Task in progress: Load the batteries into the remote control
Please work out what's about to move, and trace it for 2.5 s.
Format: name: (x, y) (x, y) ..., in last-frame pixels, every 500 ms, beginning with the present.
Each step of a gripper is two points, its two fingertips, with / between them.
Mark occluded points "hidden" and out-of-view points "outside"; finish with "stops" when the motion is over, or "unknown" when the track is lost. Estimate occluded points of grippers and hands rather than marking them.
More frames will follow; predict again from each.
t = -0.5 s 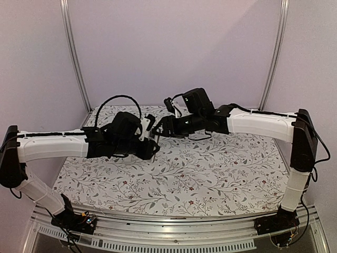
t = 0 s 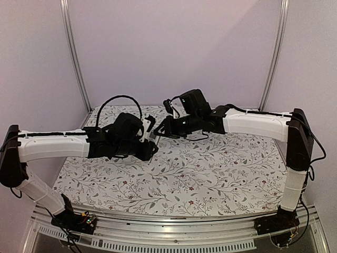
white remote control with display: (155, 147) (154, 158) (152, 159) (153, 153) (150, 151) (147, 151)
robot's left gripper: (148, 145)/(157, 150) (150, 155)/(159, 160) (145, 159)/(155, 159) (147, 153)/(157, 153) (140, 153)/(157, 152) (108, 127)/(127, 122)
robot's right gripper: (155, 133)/(158, 134) (172, 120)/(188, 125) (185, 125)/(203, 128) (188, 127)/(206, 129) (190, 127)/(208, 130) (237, 118)/(253, 124)

